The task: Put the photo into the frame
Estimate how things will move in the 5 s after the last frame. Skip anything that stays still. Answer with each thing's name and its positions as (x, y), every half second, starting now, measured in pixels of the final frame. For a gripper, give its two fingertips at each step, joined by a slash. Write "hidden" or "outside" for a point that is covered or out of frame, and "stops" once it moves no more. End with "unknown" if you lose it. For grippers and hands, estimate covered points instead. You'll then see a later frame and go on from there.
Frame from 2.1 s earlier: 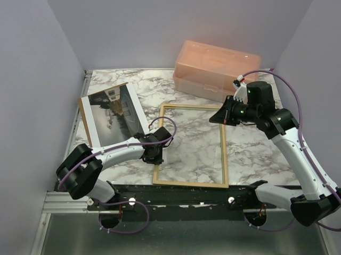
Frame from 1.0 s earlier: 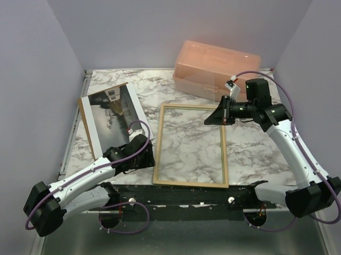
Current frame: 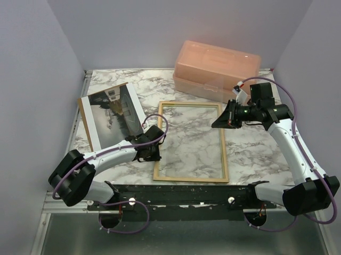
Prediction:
wooden picture frame: (191, 141) (186, 143) (183, 146) stops
clear glass pane: (190, 133) (187, 135) (185, 137) (184, 138) (184, 140) stops
robot's left gripper: (156, 159)/(158, 158) (150, 157)/(152, 157) (146, 164)/(151, 163) (144, 160)/(153, 159) (143, 161)/(147, 160) stops
robot's right gripper: (213, 125)/(213, 125) (212, 125)/(212, 125) (210, 126)/(210, 126) (209, 128)/(209, 128) (206, 133)/(206, 133) (206, 133)/(206, 133) (204, 133)/(204, 133) (203, 132)/(203, 132) (202, 128)/(202, 129) stops

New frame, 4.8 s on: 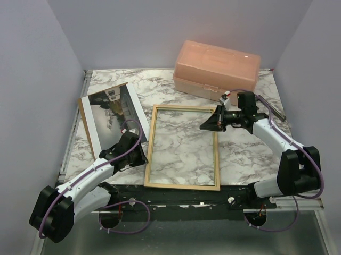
robot's right gripper: (201, 127)/(201, 127) (200, 128)/(200, 128) (200, 129)/(201, 129) (201, 131)/(201, 131) (201, 132)/(201, 132) (201, 132)/(201, 132) (201, 132)/(201, 132) (201, 134)/(201, 134) (202, 136)/(202, 136) (203, 135)/(203, 136) (201, 136)/(205, 139)

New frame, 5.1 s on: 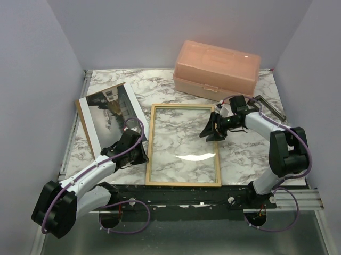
wooden picture frame: (183, 144) (183, 144) (183, 144) (183, 144) (183, 144) (183, 144) (187, 144) (192, 144) (198, 144) (200, 146) (200, 146)
clear glass pane: (183, 144) (183, 144) (183, 144) (183, 144) (183, 144) (183, 144) (187, 144) (192, 144) (198, 144) (200, 146) (200, 146)
robot's left gripper: (147, 160)/(148, 159) (147, 159)/(148, 159) (147, 159)/(148, 159) (147, 159)/(148, 159) (143, 162)/(151, 160) (148, 161)/(151, 160) (151, 161)/(155, 160) (159, 160)/(163, 160) (164, 162)/(167, 161) (164, 164)/(171, 162) (160, 162)/(176, 159)
robot's right gripper: (200, 136)/(206, 140) (199, 136)/(209, 141) (200, 139)/(212, 143) (201, 137)/(215, 141) (204, 135)/(219, 138) (204, 133)/(219, 137) stops

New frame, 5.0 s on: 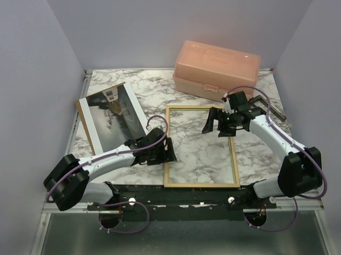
photo print with white borders: (113, 118) (113, 118) (113, 118) (113, 118) (113, 118) (113, 118) (114, 119) (119, 120) (126, 124) (127, 127) (127, 127)
brown backing board: (111, 119) (111, 119) (111, 119) (111, 119) (111, 119) (111, 119) (111, 119) (117, 120) (122, 123) (124, 127) (124, 127)
robot's left gripper: (161, 162)/(176, 159) (151, 149)/(165, 144) (134, 140)/(149, 135) (126, 136)/(141, 134) (128, 138)/(143, 138) (129, 138)/(144, 139) (130, 139)/(144, 140) (132, 143)/(146, 142) (136, 147)/(149, 145) (138, 150)/(151, 147) (138, 155)/(150, 150)
robot's right gripper: (203, 132)/(218, 135) (189, 132)/(204, 135) (162, 131)/(176, 132) (149, 131)/(162, 131) (147, 135)/(158, 135) (144, 134)/(154, 135) (150, 136)/(150, 136) (155, 138)/(155, 138) (167, 142)/(167, 142) (165, 142)/(171, 142) (156, 138)/(168, 137)

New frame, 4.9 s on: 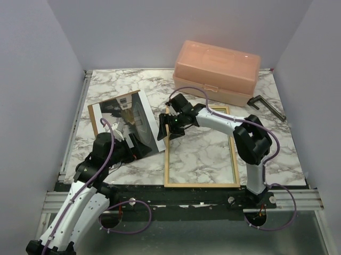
photo print with white borders: (127, 127) (127, 127) (127, 127) (127, 128) (126, 128) (132, 130) (146, 139) (153, 145) (154, 146) (154, 143) (167, 131)
robot's left gripper: (138, 153)/(151, 149) (134, 163)/(143, 157) (133, 165)/(141, 160) (133, 163)/(142, 158) (134, 162)/(142, 158) (133, 156)/(144, 151) (137, 148)/(149, 144) (141, 155)/(152, 149) (152, 163)/(163, 156) (155, 165)/(167, 158) (156, 153)/(167, 148)
robot's right gripper: (158, 139)/(169, 139) (151, 136)/(163, 135) (150, 137)/(163, 136) (151, 140)/(161, 141) (151, 139)/(156, 139) (158, 141)/(158, 141) (179, 159)/(182, 159) (181, 162)/(192, 164) (178, 156)/(186, 158) (178, 154)/(178, 154) (186, 133)/(186, 133)

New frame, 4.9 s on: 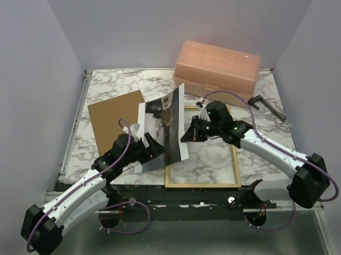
photo print with white borders: (163, 133) (183, 125) (204, 117) (198, 130) (199, 145) (193, 147) stops
robot's left gripper: (157, 155)/(167, 150) (155, 153)/(165, 148) (154, 153)/(165, 148) (155, 153)/(165, 147) (156, 158)/(166, 151) (156, 162)/(166, 155) (161, 163)/(167, 160) (166, 158)/(169, 156) (166, 156)/(167, 155) (162, 150)/(162, 149) (166, 149)/(166, 149)
robot's right gripper: (182, 139)/(182, 139) (212, 109)/(212, 109) (209, 122)/(210, 122) (189, 146)/(189, 146) (177, 161)/(178, 161) (168, 163)/(179, 162) (185, 150)/(195, 153) (186, 150)/(195, 153) (186, 148)/(195, 152) (189, 138)/(199, 140) (192, 135)/(203, 136)

